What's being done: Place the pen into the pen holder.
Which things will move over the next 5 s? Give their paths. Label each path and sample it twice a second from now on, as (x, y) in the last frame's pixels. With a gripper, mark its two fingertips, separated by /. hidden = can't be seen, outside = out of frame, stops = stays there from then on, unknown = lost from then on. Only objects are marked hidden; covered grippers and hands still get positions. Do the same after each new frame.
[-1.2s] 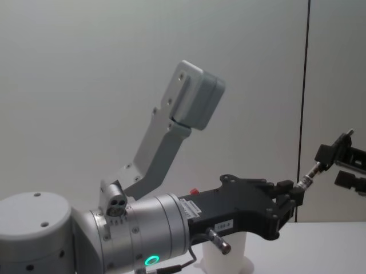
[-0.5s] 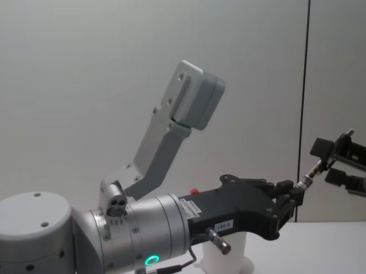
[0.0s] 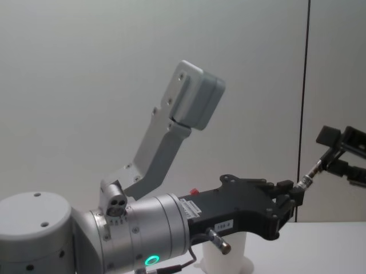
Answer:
black and silver pen: (313, 174) (313, 174) (313, 174) (313, 171) (313, 170) (315, 170) (323, 166) (312, 152) (289, 150) (265, 147) (252, 156)
left gripper: (291, 185)/(301, 193) (291, 185)/(301, 193) (291, 185)/(301, 193) (292, 185)/(302, 193) (285, 182)/(313, 200) (276, 176)/(325, 208) stops
right gripper: (320, 135)/(329, 166) (329, 128)/(336, 155) (332, 135)/(336, 147) (335, 137)/(337, 144) (335, 138)/(337, 144) (337, 138)/(339, 144) (344, 131)/(347, 136) (331, 118)/(333, 122) (303, 117)/(306, 120) (276, 116)/(279, 118) (261, 126)/(264, 128)

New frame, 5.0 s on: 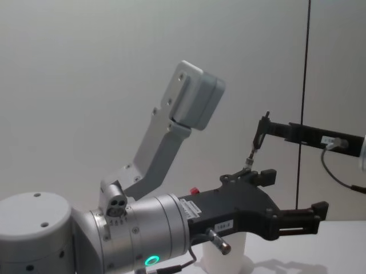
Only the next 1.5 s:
black and silver pen: (252, 156) (239, 164) hidden hidden
right gripper: (261, 126)/(264, 128) (246, 136)/(249, 138) (236, 139)/(241, 141) (226, 143)/(234, 144)

